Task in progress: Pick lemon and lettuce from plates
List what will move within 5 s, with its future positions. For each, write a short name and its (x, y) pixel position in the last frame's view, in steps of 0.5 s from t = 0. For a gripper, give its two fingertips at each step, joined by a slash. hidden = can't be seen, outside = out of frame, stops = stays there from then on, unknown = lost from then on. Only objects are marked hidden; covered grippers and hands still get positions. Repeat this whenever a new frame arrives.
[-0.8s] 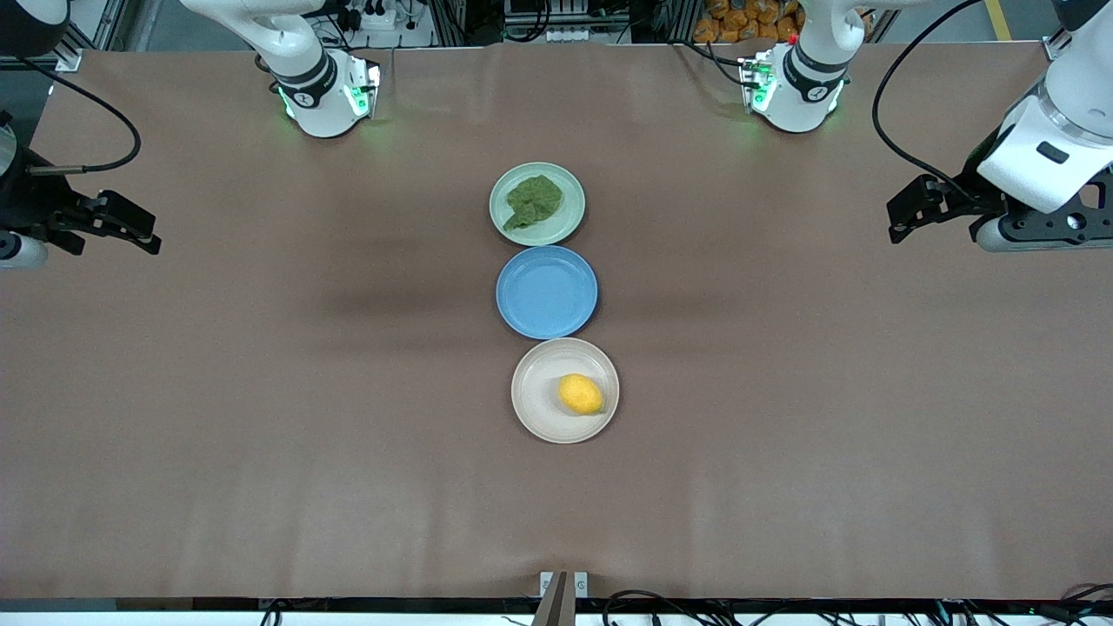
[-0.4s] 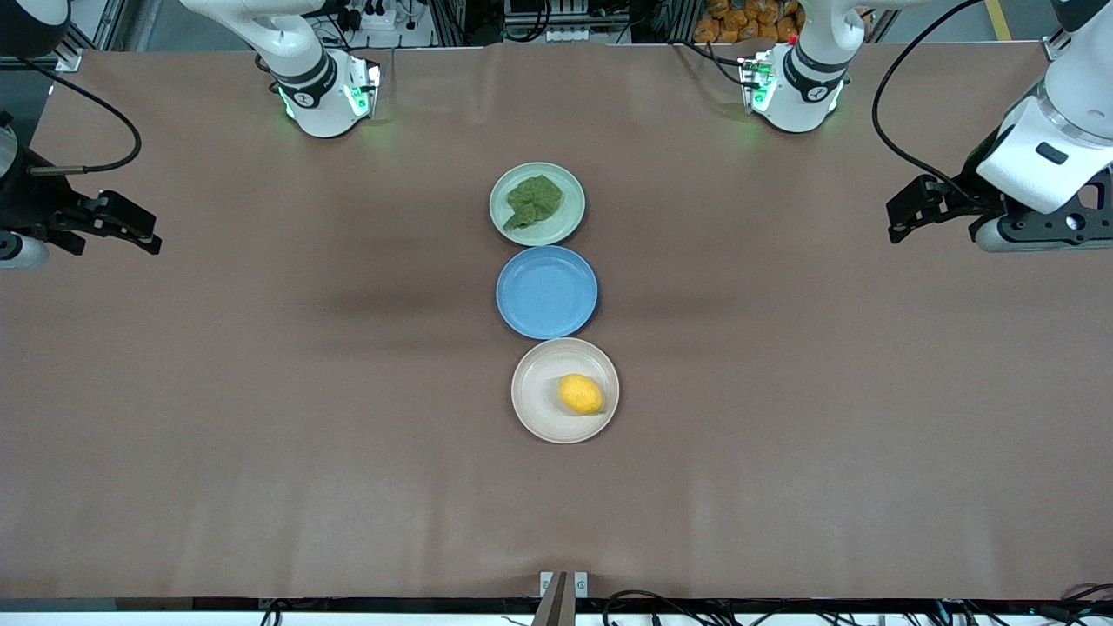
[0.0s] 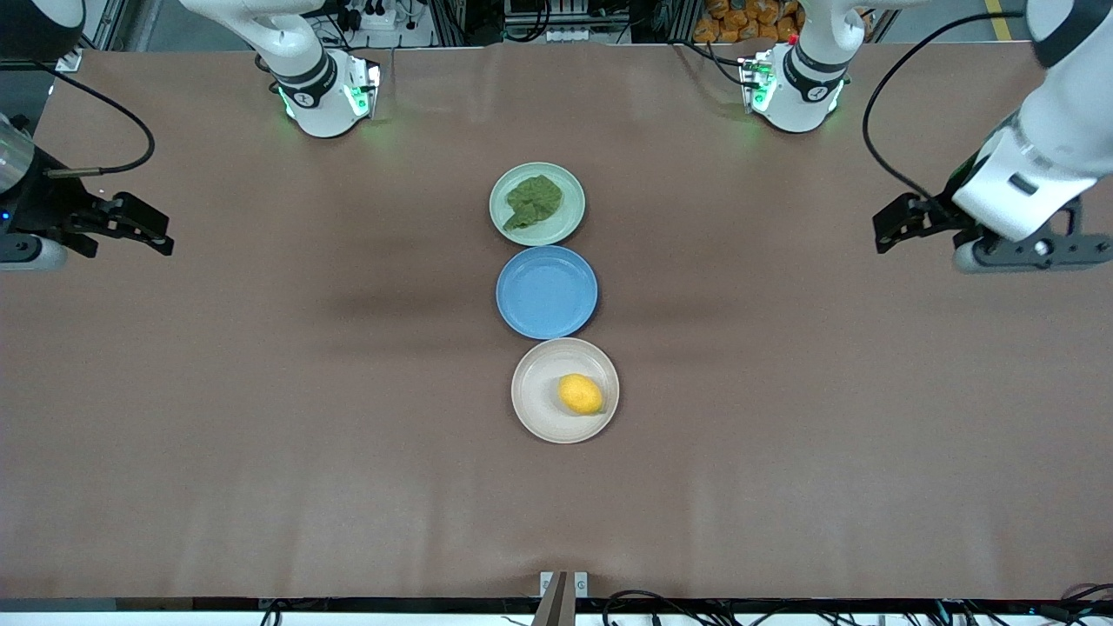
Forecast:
green lettuce leaf: (534, 202) (534, 202) (534, 202) (534, 202) (534, 202) (534, 202) (534, 202) (530, 204) (519, 201) (475, 188) (381, 218)
robot's left gripper: (880, 249)/(951, 246) (780, 290)/(841, 294) (715, 317)/(771, 323) (770, 336)/(827, 334) (771, 322)/(826, 320) (756, 330)/(810, 326) (674, 360)/(723, 349) (596, 380)/(639, 362) (587, 405)/(620, 377) (589, 408)/(615, 375) (585, 410)/(611, 376)
robot's right gripper: (99, 251)/(169, 250) (199, 289)/(262, 293) (329, 287)/(385, 294) (447, 237)/(495, 245) (509, 181)/(552, 191) (516, 191)/(556, 200) (525, 201)/(549, 206) (531, 213)/(532, 213) (524, 209)/(525, 209) (494, 183)/(495, 183) (383, 215)/(384, 215)

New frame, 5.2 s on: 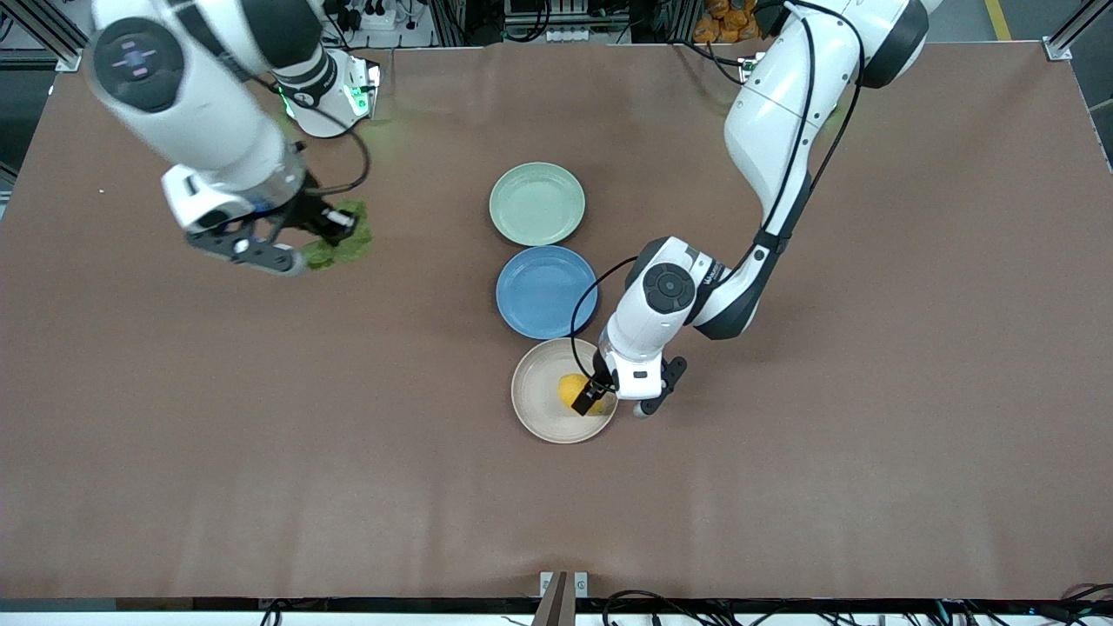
yellow lemon: (581, 395) (584, 395) (584, 395) (584, 395) (610, 390) (664, 374) (729, 366) (782, 370) (798, 365) stops
green lettuce leaf: (337, 237) (239, 269) (213, 295) (205, 324) (206, 341) (228, 351) (242, 355) (255, 356) stops
robot's left gripper: (581, 410)/(607, 377) (574, 410)/(601, 378) (570, 406)/(592, 382) (571, 407)/(592, 384) (594, 400)/(619, 376) (649, 395)/(676, 370) (720, 379)/(753, 362) (769, 379)/(805, 371) (778, 370)/(816, 367) (784, 370)/(832, 368) (824, 340)/(883, 337)
robot's right gripper: (336, 237)/(337, 237) (236, 270)/(237, 270) (208, 295)/(209, 296) (203, 326)/(204, 327) (205, 343)/(205, 343) (227, 351)/(228, 351) (230, 357)/(243, 358) (192, 347)/(237, 350) (162, 318)/(212, 320) (146, 284)/(199, 283) (98, 260)/(156, 259)

